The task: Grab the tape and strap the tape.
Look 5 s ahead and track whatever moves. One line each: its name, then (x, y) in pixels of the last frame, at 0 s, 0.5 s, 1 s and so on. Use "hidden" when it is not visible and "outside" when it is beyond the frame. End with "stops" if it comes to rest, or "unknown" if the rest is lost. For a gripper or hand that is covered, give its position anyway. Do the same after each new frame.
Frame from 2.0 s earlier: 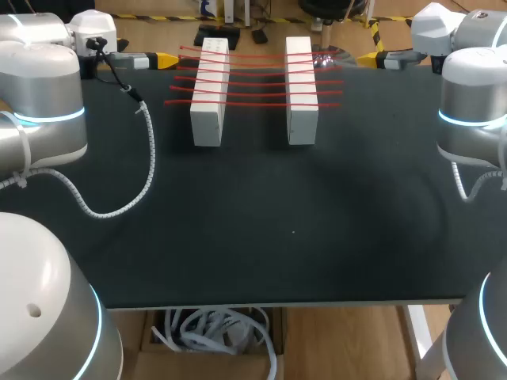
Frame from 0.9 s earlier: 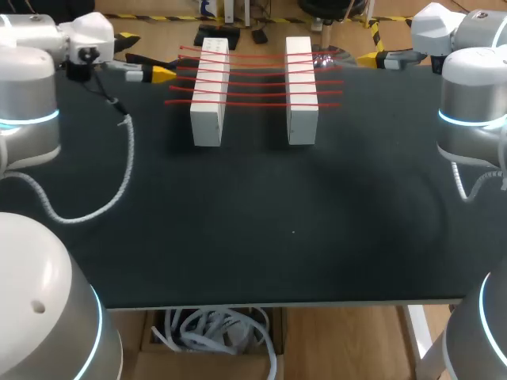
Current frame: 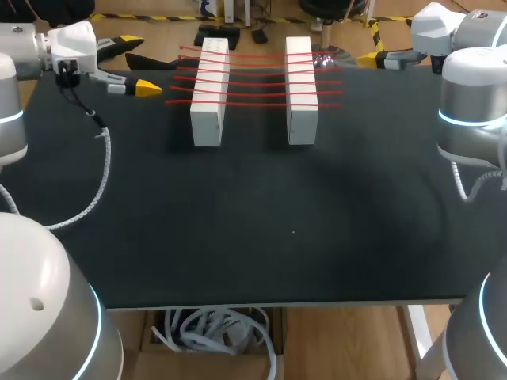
red zip tie: (253, 104) (253, 104) (253, 104) (253, 104) (253, 104) (253, 104) (253, 104) (254, 102) (255, 93) (256, 85) (257, 77)
robot's left gripper: (151, 63) (150, 80) (151, 93) (158, 96) (162, 99) (161, 100) (162, 101) (164, 98) (166, 87) (168, 72) (164, 59)

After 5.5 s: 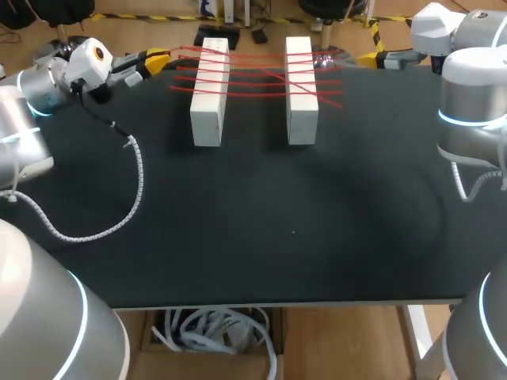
red zip tie: (257, 69) (263, 53) (268, 37) (273, 22) (276, 17) (276, 18) stops
robot's left gripper: (164, 56) (164, 54) (175, 34) (176, 10) stops
robot's right gripper: (384, 42) (384, 42) (384, 42) (384, 42) (384, 42) (384, 42) (391, 45) (379, 77) (365, 90) (347, 95) (349, 97)

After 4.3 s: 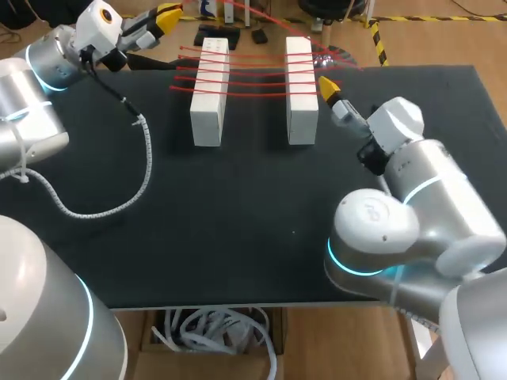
robot's right gripper: (350, 95) (349, 96) (346, 95) (332, 92) (322, 81) (329, 76) (336, 67) (340, 58) (347, 52) stops

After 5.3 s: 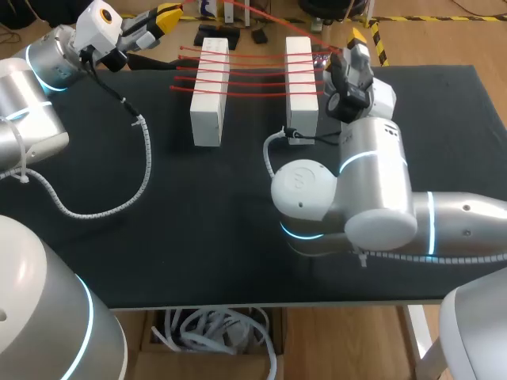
red zip tie: (274, 19) (276, 17) (276, 16) (275, 13) (274, 12) (272, 17) (271, 27) (270, 49) stops
robot's left gripper: (176, 11) (176, 11) (176, 11) (179, 18) (179, 13) (173, 10) (177, 7) (188, 2) (196, 5) stops

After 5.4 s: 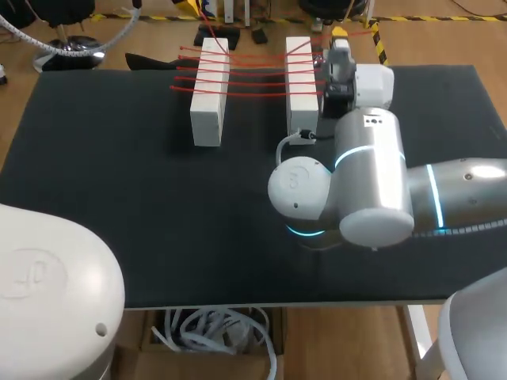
red zip tie: (273, 51) (271, 50) (269, 45) (263, 42) (251, 37) (249, 35) (245, 32) (241, 28) stops
robot's right gripper: (337, 37) (331, 36) (328, 22) (326, 20) (302, 1) outside (287, 1) outside outside outside (256, 0)

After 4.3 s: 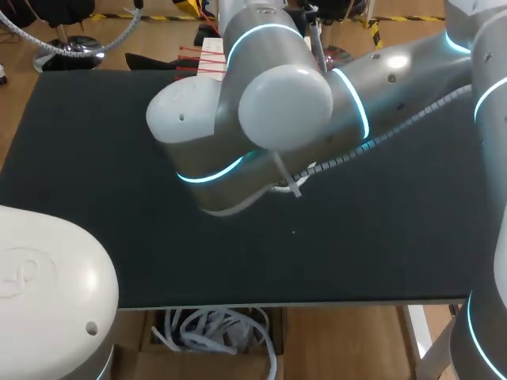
red zip tie: (238, 22) (239, 25) (240, 29) (239, 30) (238, 30) (236, 30) (235, 31) stops
robot's right gripper: outside outside (255, 4) (250, 8) (243, 7) (239, 7) (234, 9) (224, 9) (218, 10) (215, 9) (219, 7)

